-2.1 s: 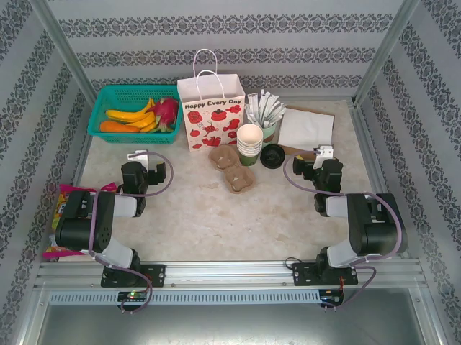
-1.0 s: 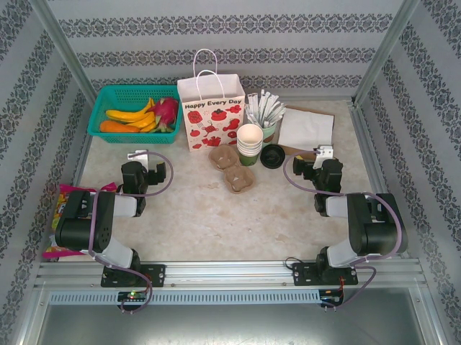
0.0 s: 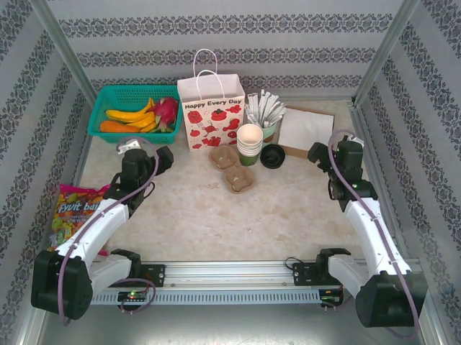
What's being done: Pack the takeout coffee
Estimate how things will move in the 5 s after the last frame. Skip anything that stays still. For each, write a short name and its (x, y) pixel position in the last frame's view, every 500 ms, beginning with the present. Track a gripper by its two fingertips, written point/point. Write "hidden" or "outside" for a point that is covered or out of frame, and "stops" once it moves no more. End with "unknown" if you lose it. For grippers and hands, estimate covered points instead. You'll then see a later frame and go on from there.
green paper cup: (249, 139) (249, 139) (249, 139) (249, 139) (249, 139) (249, 139) (247, 138) (246, 136) (242, 152) (238, 168) (226, 186)
robot's left gripper: (143, 161)/(166, 151) (171, 183)/(191, 171) (189, 180)/(207, 168) (193, 177)/(212, 164) (193, 177)/(212, 164) (194, 173)/(213, 162) (194, 169)/(214, 160) (208, 158)/(228, 158) (206, 148)/(227, 149) (182, 151)/(204, 143) (172, 161)/(196, 151)
robot's right gripper: (317, 149)/(340, 162) (282, 144)/(304, 157) (260, 134)/(274, 139) (260, 134)/(266, 136) (260, 135)/(264, 136) (261, 137)/(262, 137) (259, 136)/(260, 136) (260, 128)/(260, 128) (268, 122)/(269, 122) (253, 163)/(253, 162) (235, 184)/(236, 184)

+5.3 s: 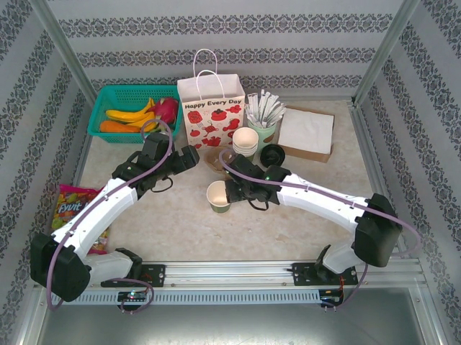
black plastic cup lid: (272, 155) (272, 155) (272, 155) (272, 155) (272, 155) (272, 155) (274, 154) (278, 151) (275, 146) (265, 138) (257, 132)
robot's left gripper: (171, 165)/(194, 155) (174, 168)/(197, 158) (177, 169)/(200, 160) (187, 178)/(209, 167) (181, 186)/(206, 179) (180, 188)/(206, 181) (180, 188)/(205, 181) (180, 188)/(205, 181) (193, 169)/(217, 169) (222, 141)/(244, 147) (235, 134)/(254, 140)
robot's right gripper: (232, 190)/(233, 190) (234, 194)/(235, 194) (232, 191)/(244, 190) (280, 164)/(299, 169) (283, 163)/(293, 163) (281, 154)/(288, 154) (281, 154)/(287, 154) (285, 153)/(287, 153) (293, 149)/(295, 149) (280, 144)/(282, 144) (271, 132)/(273, 132)

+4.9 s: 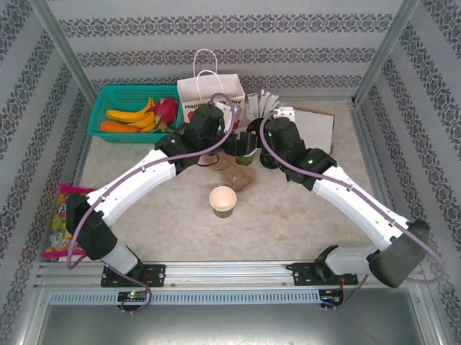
black plastic cup lid: (257, 132) (252, 134) (253, 134) (257, 124) (256, 107) (254, 99) (254, 101) (254, 105) (254, 109) (254, 109) (263, 112)
robot's left gripper: (235, 135)/(254, 140) (240, 137)/(248, 139) (244, 136)/(244, 136) (249, 131)/(249, 131) (244, 103)/(244, 103) (242, 98)/(242, 98) (240, 98)/(241, 98) (243, 104)/(244, 104) (244, 106)/(244, 106) (243, 107)/(243, 107) (229, 105)/(250, 124)
robot's right gripper: (273, 132)/(274, 132) (266, 135)/(268, 135) (260, 133)/(276, 133) (273, 125)/(291, 136) (268, 96)/(265, 117) (274, 85)/(265, 100) (273, 90)/(262, 104) (263, 98)/(256, 108) (268, 104)/(262, 110) (267, 104)/(264, 107) (271, 105)/(270, 107)

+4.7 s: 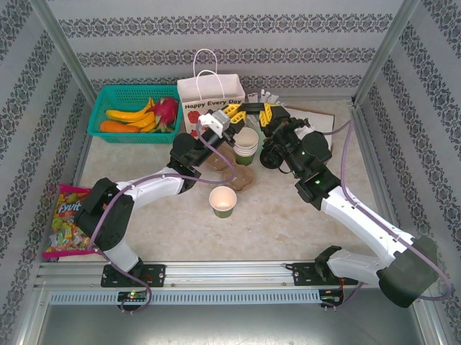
black plastic cup lid: (254, 109) (269, 114) (270, 123) (260, 130) (246, 135) (239, 136) (236, 136) (235, 136) (230, 141) (215, 161) (207, 183)
robot's left gripper: (240, 107)/(244, 110) (224, 113)/(246, 133) (207, 123)/(228, 128) (217, 126)/(228, 130) (228, 134)/(233, 138) (231, 136)/(232, 137) (232, 136)/(232, 137) (232, 136)/(232, 136) (223, 138)/(223, 138) (206, 162)/(206, 162) (199, 186)/(199, 186)
robot's right gripper: (267, 105)/(265, 107) (275, 108)/(274, 110) (272, 125)/(273, 125) (253, 137)/(253, 137) (243, 143)/(243, 142) (237, 147)/(237, 146) (233, 148)/(234, 146) (233, 148)/(233, 147) (243, 141)/(258, 131) (258, 155)/(279, 157) (259, 169)/(280, 174)

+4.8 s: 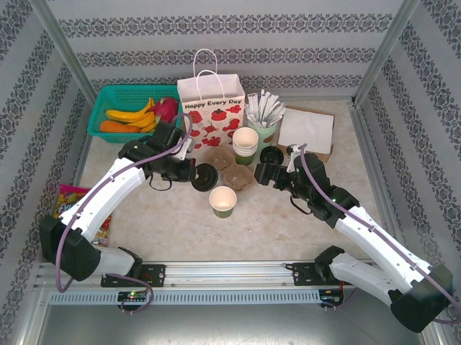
black plastic cup lid: (205, 178) (211, 192) (217, 194) (222, 196) (222, 196) (224, 196) (226, 196) stops
robot's left gripper: (194, 176)/(194, 176) (201, 190)/(201, 190) (209, 193)/(209, 193) (211, 193)/(211, 193) (211, 195)/(212, 195) (215, 195)/(215, 195) (216, 195)/(216, 195) (217, 195)/(217, 195) (218, 195)/(218, 195) stops
robot's right gripper: (258, 168)/(280, 171) (255, 174)/(275, 181) (233, 185)/(249, 193) (226, 190)/(241, 197) (222, 191)/(238, 198) (226, 188)/(241, 194) (245, 193)/(254, 197) (238, 195)/(244, 198) (239, 197)/(241, 198) (241, 197)/(244, 198) (242, 198)/(245, 199)

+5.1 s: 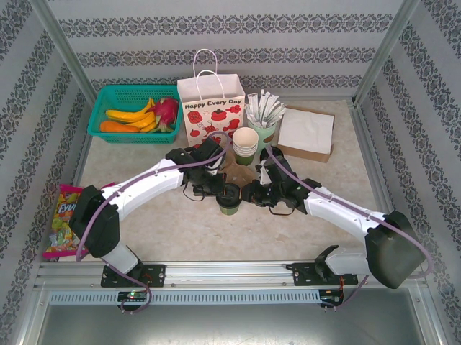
green paper cup: (229, 200) (228, 199) (223, 203) (222, 203) (221, 204) (222, 205) (223, 200) (223, 199) stops
black plastic cup lid: (229, 196) (227, 195) (223, 198) (222, 199) (220, 200) (222, 201) (223, 196) (223, 194) stops
robot's left gripper: (220, 197)/(220, 197) (216, 192)/(216, 192) (214, 195)/(214, 195) (214, 195)/(214, 195) (212, 197)/(213, 197) (214, 197)/(214, 197) (214, 193)/(214, 193) (214, 192)/(214, 192) stops
robot's right gripper: (242, 198)/(245, 199) (245, 189)/(252, 193) (238, 187)/(245, 191) (231, 190)/(238, 195) (223, 188)/(232, 192) (218, 187)/(229, 191) (232, 194)/(251, 198) (232, 201)/(249, 200) (229, 203)/(247, 200) (227, 200)/(244, 198) (224, 205)/(241, 200)

